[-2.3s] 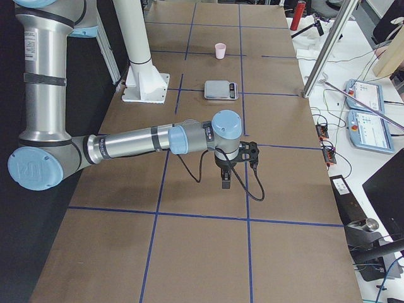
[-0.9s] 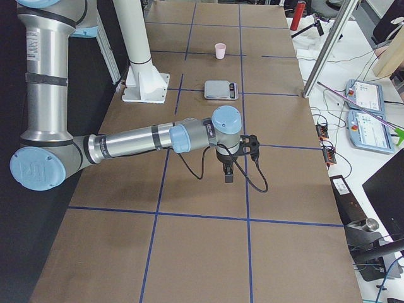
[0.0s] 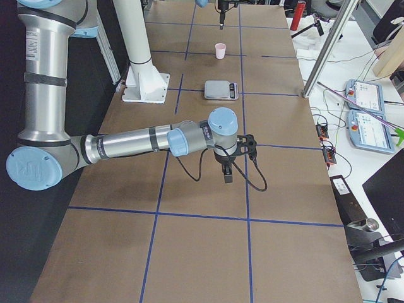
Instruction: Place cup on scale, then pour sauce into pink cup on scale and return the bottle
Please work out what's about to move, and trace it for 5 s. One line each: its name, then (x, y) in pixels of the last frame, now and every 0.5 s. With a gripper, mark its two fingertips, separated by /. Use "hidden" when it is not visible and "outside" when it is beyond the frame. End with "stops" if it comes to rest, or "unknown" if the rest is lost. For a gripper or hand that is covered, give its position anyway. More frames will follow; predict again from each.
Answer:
pink cup: (220, 51) (220, 51) (220, 51) (220, 51) (220, 60) (219, 68) (219, 75) (219, 80) stops
robot's left gripper: (223, 27)/(221, 30) (220, 40)/(220, 45) (220, 44)/(220, 49) (220, 48)/(220, 50) (222, 48)/(222, 48) (225, 59)/(225, 59) (216, 72)/(216, 72) (215, 76)/(215, 76) (218, 76)/(218, 77) (219, 66)/(220, 70) (225, 40)/(226, 44)
robot's right gripper: (225, 159)/(228, 179) (224, 160)/(226, 180) (224, 160)/(227, 180) (223, 160)/(226, 181) (223, 161)/(226, 181) (223, 160)/(226, 180) (223, 161)/(226, 181) (222, 162)/(224, 183) (221, 163)/(224, 183) (221, 161)/(223, 181) (222, 141)/(225, 160)

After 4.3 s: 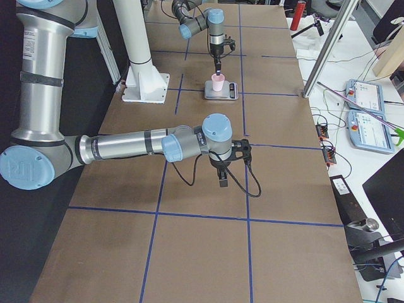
robot's left gripper: (218, 73)/(218, 75) (224, 48)/(225, 51) (226, 35)/(226, 39) (228, 34)/(228, 37) (234, 27)/(233, 31) (237, 21)/(235, 27) (238, 19)/(235, 25) stops
robot's right gripper: (221, 163)/(224, 183) (221, 151)/(225, 171) (218, 121)/(219, 140) (206, 112)/(208, 129) (199, 115)/(201, 130) (203, 120)/(204, 134) (209, 122)/(209, 137) (212, 124)/(212, 138) (214, 128)/(214, 140) (214, 129)/(215, 141) (217, 132)/(217, 144)

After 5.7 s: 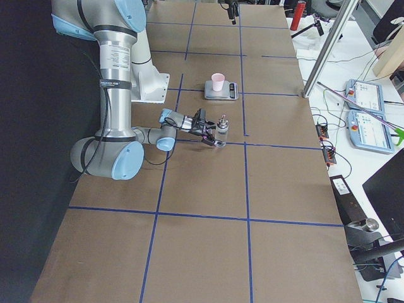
clear glass sauce bottle: (221, 133) (221, 133) (221, 133) (221, 133) (222, 128) (223, 111) (224, 95) (224, 89) (223, 85) stops
robot's right gripper: (222, 131)/(222, 143) (223, 132)/(223, 144) (223, 130)/(223, 142) (224, 131)/(224, 143) (226, 129)/(226, 137) (228, 107)/(230, 115) (228, 97)/(230, 103) (225, 90)/(227, 92) (226, 89)/(229, 86) (226, 91)/(229, 87) (227, 94)/(229, 89)

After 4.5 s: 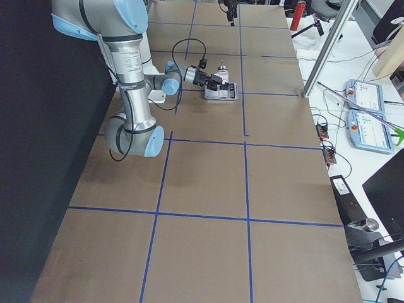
clear glass sauce bottle: (223, 82) (223, 84) (224, 85) (225, 87) (225, 87) (226, 87) (226, 86) (224, 87) (221, 88) (218, 89) (215, 104)
robot's right gripper: (226, 90)/(229, 86) (227, 94)/(229, 89) (228, 95)/(230, 88) (229, 94)/(231, 85) (229, 93)/(231, 83) (229, 93)/(231, 82) (230, 92)/(231, 81) (230, 92)/(231, 82) (226, 96)/(228, 92) (222, 92)/(222, 96) (220, 103)/(220, 111)

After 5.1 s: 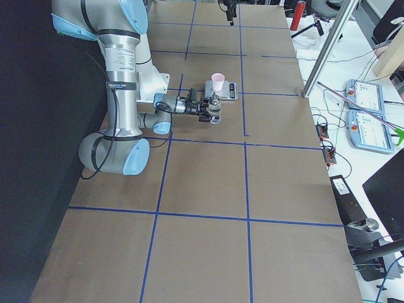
clear glass sauce bottle: (215, 109) (213, 123) stops
robot's left gripper: (235, 18)/(233, 26) (236, 18)/(233, 26) (235, 17)/(232, 25) (235, 17)/(232, 24) (235, 17)/(232, 24) (235, 17)/(232, 24) (235, 17)/(232, 24) (235, 17)/(232, 24) (234, 16)/(230, 23) (238, 7)/(234, 13) outside/(240, 1)
robot's right gripper: (219, 109)/(219, 118) (218, 123)/(218, 132) (218, 125)/(218, 135) (218, 124)/(218, 134) (217, 123)/(216, 136) (209, 123)/(209, 135) (198, 126)/(199, 139) (194, 147)/(197, 163) (207, 161)/(210, 177) (239, 166)/(242, 183) (244, 174)/(247, 195)

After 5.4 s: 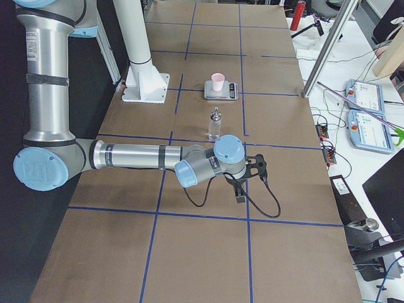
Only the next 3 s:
robot's right gripper: (237, 176)/(241, 198) (226, 184)/(229, 205) (213, 188)/(215, 210) stops

